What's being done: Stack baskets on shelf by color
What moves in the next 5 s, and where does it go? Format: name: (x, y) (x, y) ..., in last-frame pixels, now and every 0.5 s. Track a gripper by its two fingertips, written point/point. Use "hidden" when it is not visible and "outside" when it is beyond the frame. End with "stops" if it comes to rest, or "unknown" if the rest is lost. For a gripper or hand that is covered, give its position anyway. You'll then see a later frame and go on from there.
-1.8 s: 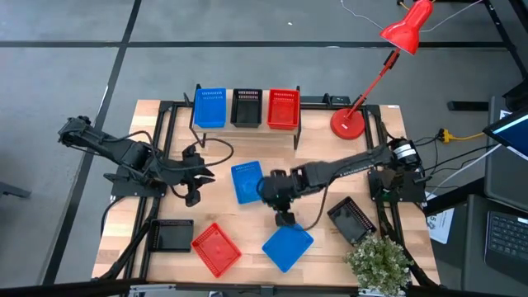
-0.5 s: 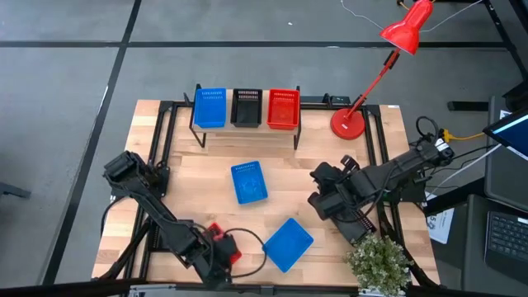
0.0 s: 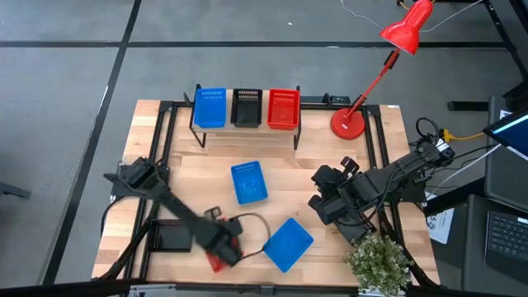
red plastic basket: (219, 247) (262, 202) (264, 202) (264, 202) (264, 201) (264, 193) (263, 163) (271, 131) (280, 99) (285, 94) (283, 102)
blue plastic basket: (249, 182) (252, 163) stops
robot's left gripper: (227, 227)/(228, 231) (272, 193)/(274, 196) (232, 177)/(232, 180) (204, 164)/(205, 167) stops
robot's right gripper: (320, 181)/(323, 177) (320, 180)/(323, 176) (299, 198)/(300, 193) (261, 218)/(261, 209) (267, 225)/(266, 215) (264, 222)/(264, 221) (267, 171)/(267, 171) (280, 108)/(280, 108) (282, 106)/(282, 106) (286, 116)/(286, 116) (281, 124)/(281, 124)

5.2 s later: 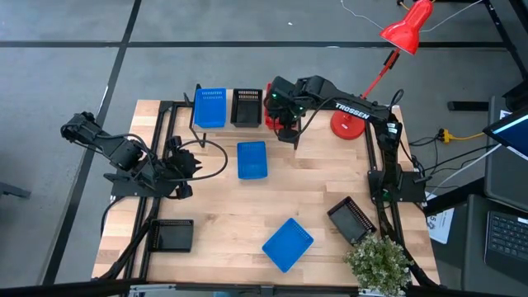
robot's left gripper: (203, 164)/(203, 167) (203, 163)/(203, 166) (203, 162)/(204, 166) (208, 159)/(209, 163) (210, 158)/(210, 161) (207, 156)/(208, 159) (211, 159)/(212, 162) (248, 176)/(248, 179) (257, 172)/(256, 176) (256, 174)/(255, 180) (248, 188)/(248, 189)
robot's right gripper: (281, 124)/(281, 124) (282, 125)/(283, 120) (283, 129)/(284, 123) (288, 135)/(290, 129) (288, 152)/(289, 146) (282, 136)/(283, 130) (285, 148)/(287, 143) (313, 165)/(314, 159) (334, 179)/(336, 174) (335, 184)/(337, 179) (331, 188)/(333, 183)

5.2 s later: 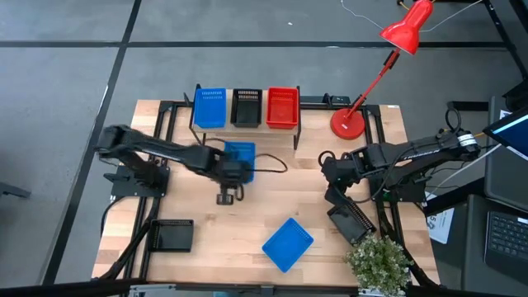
blue plastic basket: (239, 162) (199, 101) (203, 99) (208, 98) (210, 103) (206, 99) (210, 101) (210, 101) (209, 98) stops
robot's left gripper: (238, 182)/(238, 182) (206, 128)/(206, 128) (206, 116)/(206, 116) (208, 118)/(208, 118) (207, 113)/(207, 117) (203, 109)/(204, 114) (207, 111)/(208, 116) (204, 112)/(204, 116) (203, 110)/(203, 110) stops

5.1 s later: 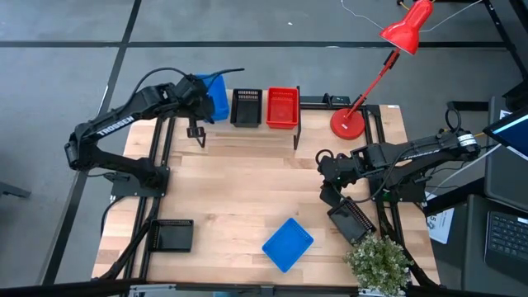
robot's left gripper: (207, 109)/(207, 109) (208, 112)/(209, 114) (208, 111)/(208, 116) (207, 110)/(207, 115) (200, 107)/(200, 111) (198, 105)/(198, 109) (208, 106)/(209, 111) (210, 112)/(210, 116) (210, 108)/(210, 113) (179, 182)/(180, 186) (175, 238)/(176, 242)

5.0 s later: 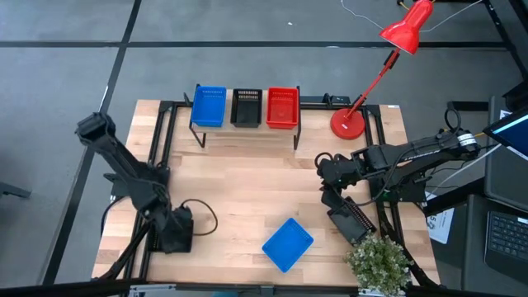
black plastic basket: (171, 236) (190, 224) (209, 213) (228, 201) stops
black plastic basket: (351, 221) (351, 221) (351, 221) (351, 221) (309, 201) (275, 186) (273, 187) (268, 189) stops
robot's left gripper: (175, 238)/(176, 242) (231, 198)/(232, 201) (232, 197)/(233, 202) (213, 191)/(215, 195) (211, 185)/(213, 190) (211, 185)/(213, 190) (211, 184)/(213, 189) (211, 185)/(213, 189) (211, 185)/(213, 189) (207, 184)/(209, 189) (214, 206)/(213, 210)
robot's right gripper: (321, 191)/(322, 185) (317, 191)/(319, 186) (318, 199)/(320, 194) (344, 218)/(346, 214) (302, 199)/(303, 195) (275, 190)/(276, 186) (302, 172)/(304, 169) (287, 186)/(289, 183) (268, 205)/(268, 200) (279, 207)/(278, 202) (304, 178)/(305, 174)

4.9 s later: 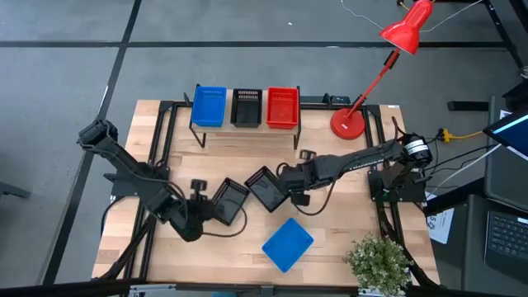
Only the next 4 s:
black plastic basket: (227, 201) (227, 201) (228, 200) (231, 169) (236, 118) (243, 92) (246, 101) (246, 104) (246, 105)
robot's left gripper: (213, 205)/(213, 210) (220, 218)/(218, 223) (220, 220)/(218, 224) (216, 219)/(216, 219) (231, 143)/(231, 143) (244, 111)/(244, 111) (247, 118)/(247, 118) (247, 118)/(247, 118) (243, 115)/(244, 119)
robot's right gripper: (296, 180)/(297, 175) (323, 171)/(325, 167) (325, 176)/(327, 172) (319, 180)/(321, 177) (311, 179)/(313, 175) stops

